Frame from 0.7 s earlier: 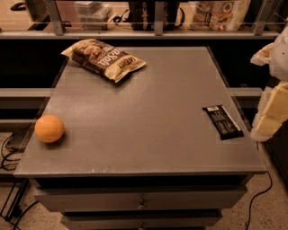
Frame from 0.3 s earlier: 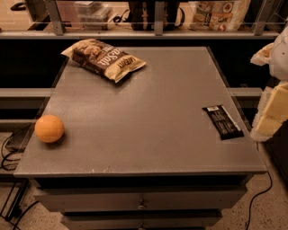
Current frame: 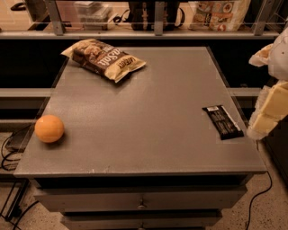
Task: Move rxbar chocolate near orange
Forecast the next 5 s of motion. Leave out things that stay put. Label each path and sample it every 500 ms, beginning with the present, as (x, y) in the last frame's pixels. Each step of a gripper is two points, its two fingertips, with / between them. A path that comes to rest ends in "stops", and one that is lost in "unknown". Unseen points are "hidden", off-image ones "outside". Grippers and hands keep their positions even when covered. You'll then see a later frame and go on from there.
black rxbar chocolate bar: (223, 122) (223, 122) (223, 122) (223, 122) (223, 122) (223, 122) (223, 122) (222, 123) (219, 124) (213, 116) (194, 98)
robot gripper: (253, 135)/(251, 62) (232, 131)/(242, 66) (220, 127)/(236, 69) (214, 127)/(232, 74) (209, 131)/(230, 86) (207, 138)/(225, 100) (205, 141)/(220, 107) (206, 138)/(218, 113) (213, 130)/(217, 119) (209, 122)/(212, 112) (191, 104)/(195, 92)

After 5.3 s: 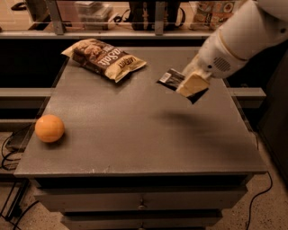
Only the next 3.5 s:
black rxbar chocolate bar: (182, 86) (167, 90) (152, 94) (130, 100) (113, 107) (106, 114) (100, 127) (94, 140)
robot gripper: (180, 92)/(183, 78) (165, 97)/(168, 82) (151, 101)/(152, 86) (130, 108)/(130, 92) (114, 115)/(113, 98) (107, 122)/(106, 103) (100, 134)/(99, 113) (93, 146)/(93, 123)

